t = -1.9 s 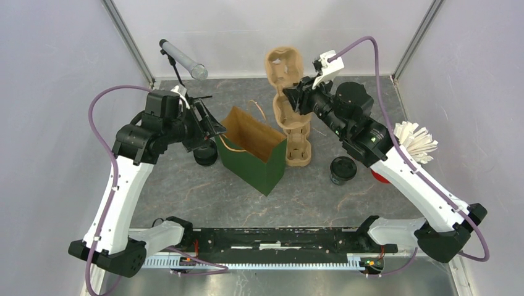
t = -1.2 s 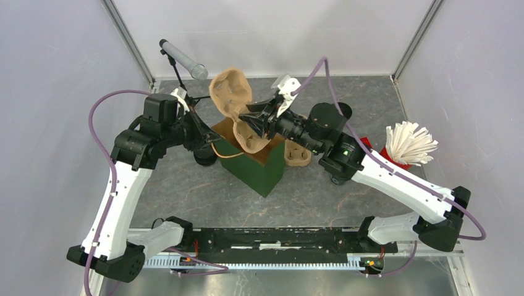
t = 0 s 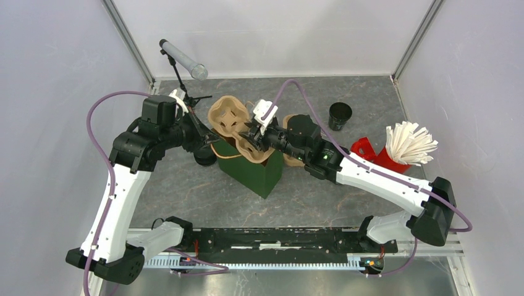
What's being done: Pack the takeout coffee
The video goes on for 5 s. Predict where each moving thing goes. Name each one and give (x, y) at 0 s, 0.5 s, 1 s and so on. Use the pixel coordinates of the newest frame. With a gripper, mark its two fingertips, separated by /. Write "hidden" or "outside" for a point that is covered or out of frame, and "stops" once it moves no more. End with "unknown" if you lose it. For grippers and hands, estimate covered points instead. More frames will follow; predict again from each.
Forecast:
brown cardboard cup carrier: (241, 129) (237, 122) (238, 124) (243, 136) (244, 139) (245, 142) (246, 143) (247, 146) (250, 154) (254, 162) (257, 164)
robot's left gripper: (219, 138)/(219, 138) (218, 141)/(218, 141) (217, 141)/(217, 141) (215, 141)/(215, 141) (214, 143)/(214, 143) (214, 145)/(214, 145) (214, 144)/(214, 144) (213, 147)/(213, 147) (215, 148)/(215, 148) (213, 157)/(222, 151) (196, 148)/(213, 139)
robot's right gripper: (240, 131)/(244, 124) (235, 123)/(240, 116) (236, 128)/(241, 121) (244, 139)/(248, 133) (247, 143)/(251, 137) (246, 147)/(250, 141) (250, 151)/(254, 145) (251, 149)/(256, 142) (253, 161)/(257, 155) (249, 168)/(257, 157) (244, 153)/(255, 141)

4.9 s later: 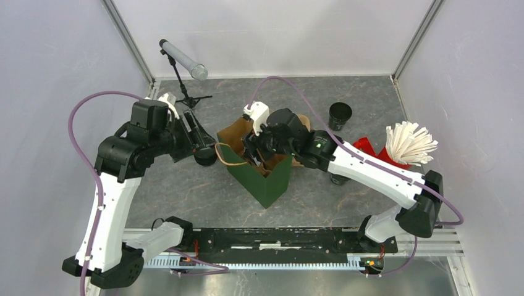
robot's left gripper: (197, 150)/(214, 141) (203, 126)/(223, 121) (217, 126)/(236, 127) (224, 125)/(233, 126) (220, 125)/(234, 127) (226, 125)/(228, 126) (218, 135)/(218, 135) (214, 148)/(228, 146) stops
robot's right gripper: (244, 154)/(255, 142) (257, 146)/(271, 129) (289, 135)/(311, 127) (303, 148)/(327, 142) (299, 145)/(323, 138) (306, 141)/(330, 135) (324, 150)/(349, 146) (331, 164)/(355, 162) (332, 165)/(357, 163) (333, 166)/(357, 164) (335, 163)/(359, 161)

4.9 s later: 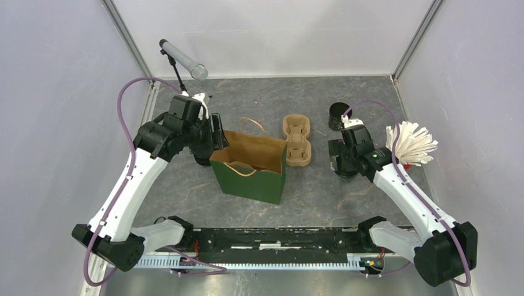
black lidded coffee cup: (346, 168) (335, 170) (330, 170) (330, 168) (329, 170) (327, 177) stops
robot's left gripper: (211, 147)/(228, 145) (211, 147)/(228, 145) (211, 147)/(228, 145) (211, 147)/(228, 144) (211, 146)/(228, 143) (212, 135)/(229, 133) stops
robot's right gripper: (335, 164)/(359, 161) (321, 163)/(343, 161) (319, 168)/(341, 165) (319, 167)/(341, 163) (319, 165)/(340, 160) (319, 172)/(339, 165) (320, 162)/(339, 154) (313, 171)/(334, 163) (314, 176)/(335, 167) stops

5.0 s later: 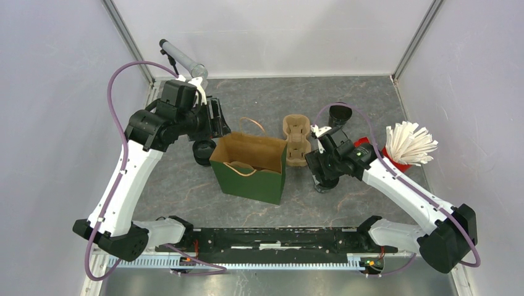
green paper bag: (250, 166) (250, 166) (250, 166) (250, 166) (250, 166) (250, 166) (250, 166) (248, 165) (246, 166) (240, 175) (241, 175)
black lidded coffee cup: (326, 179) (326, 179) (326, 179) (327, 176) (327, 132) (294, 136) (260, 142) (257, 152) (256, 161) hidden hidden
robot's left gripper: (212, 134)/(230, 131) (212, 134)/(229, 131) (211, 135)/(229, 132) (210, 136)/(227, 134) (209, 141)/(226, 138) (207, 142)/(224, 140) (218, 141)/(221, 141) (220, 140)/(220, 140) (214, 138)/(225, 138) (198, 163)/(215, 162) (206, 170)/(210, 170)
robot's right gripper: (315, 179)/(335, 170) (316, 179)/(337, 171) (316, 180)/(336, 172) (317, 178)/(337, 170) (317, 134)/(340, 124) (293, 133)/(310, 116) (263, 152)/(276, 130) (251, 159)/(261, 135) (248, 169)/(252, 144) (248, 195)/(248, 169) (253, 192)/(255, 166)

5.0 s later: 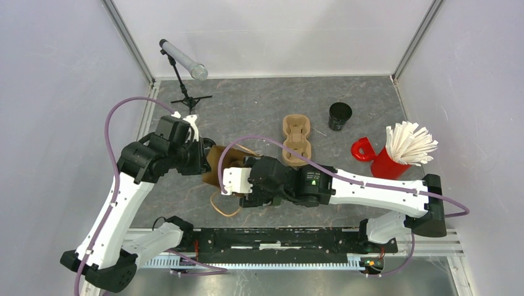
black lidded coffee cup: hidden hidden hidden hidden hidden hidden (232, 169) (232, 166) (232, 165) hidden (248, 162)
robot's left gripper: (207, 169)/(210, 169) (211, 155)/(211, 155) (198, 175)/(215, 174) (196, 184)/(213, 183) (211, 181)/(211, 181) (212, 182)/(212, 182) (213, 181)/(213, 181) stops
robot's right gripper: (253, 191)/(255, 165) (249, 167)/(253, 143) (250, 187)/(250, 163) (250, 185)/(251, 161) (241, 185)/(240, 161) (237, 187)/(232, 164) (236, 184)/(228, 163) (237, 177)/(229, 157) (237, 176)/(230, 155) (249, 174)/(240, 154) (262, 171)/(252, 152)

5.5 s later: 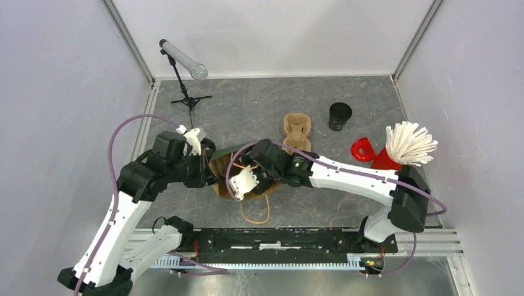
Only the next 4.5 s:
robot's right gripper: (263, 170)/(253, 151) (266, 171)/(255, 152) (268, 169)/(257, 151) (269, 168)/(260, 150) (268, 166)/(261, 147) stops

